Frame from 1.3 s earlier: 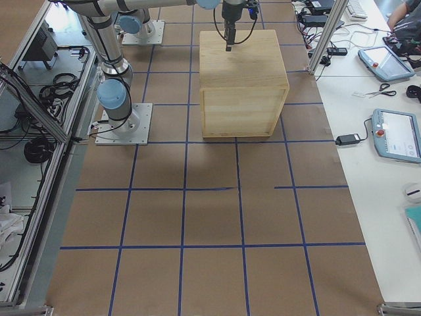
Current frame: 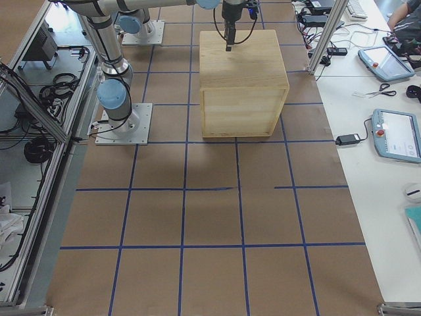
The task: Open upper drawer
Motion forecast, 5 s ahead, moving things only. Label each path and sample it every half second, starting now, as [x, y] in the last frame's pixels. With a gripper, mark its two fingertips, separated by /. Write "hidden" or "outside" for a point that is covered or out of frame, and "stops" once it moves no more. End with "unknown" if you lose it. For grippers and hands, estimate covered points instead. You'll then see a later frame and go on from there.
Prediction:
robot's left gripper: outside [228, 9]/[232, 14] [231, 21]/[234, 26] [232, 29]/[236, 34] [233, 33]/[237, 38] [233, 35]/[236, 40] [232, 37]/[236, 42] stops

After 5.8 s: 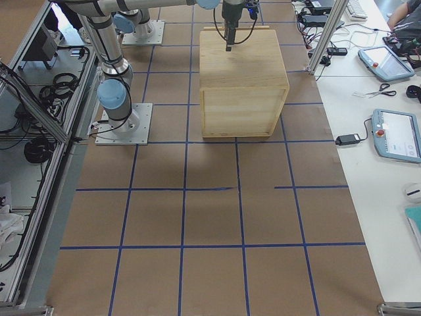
wooden upper drawer: [237, 47] [237, 45] [237, 43] [236, 42] [236, 40] [236, 38] [236, 36] stops
robot's left gripper: [232, 34]/[234, 41] [231, 31]/[233, 38] [229, 29]/[230, 36] [228, 26]/[229, 33] [229, 25]/[230, 32] [229, 22]/[229, 29] [229, 19]/[229, 26] [228, 17]/[229, 25] [228, 10]/[229, 17] outside/[222, 2] outside

